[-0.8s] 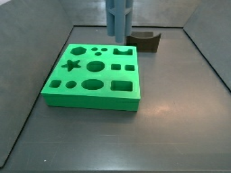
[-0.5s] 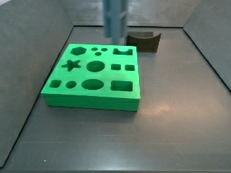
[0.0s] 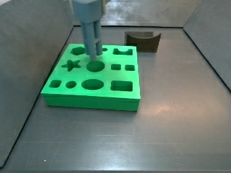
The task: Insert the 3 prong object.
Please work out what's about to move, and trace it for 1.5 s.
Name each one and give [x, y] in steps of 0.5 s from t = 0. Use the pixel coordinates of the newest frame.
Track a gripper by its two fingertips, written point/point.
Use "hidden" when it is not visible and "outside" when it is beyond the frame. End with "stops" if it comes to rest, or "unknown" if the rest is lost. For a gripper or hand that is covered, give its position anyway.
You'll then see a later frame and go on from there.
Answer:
blue three-prong peg: [90, 25] [94, 20] [99, 20] [96, 31]
robot gripper: [74, 14]/[104, 14] [79, 12]/[106, 12] [85, 12]/[111, 13] [83, 25]/[108, 25]

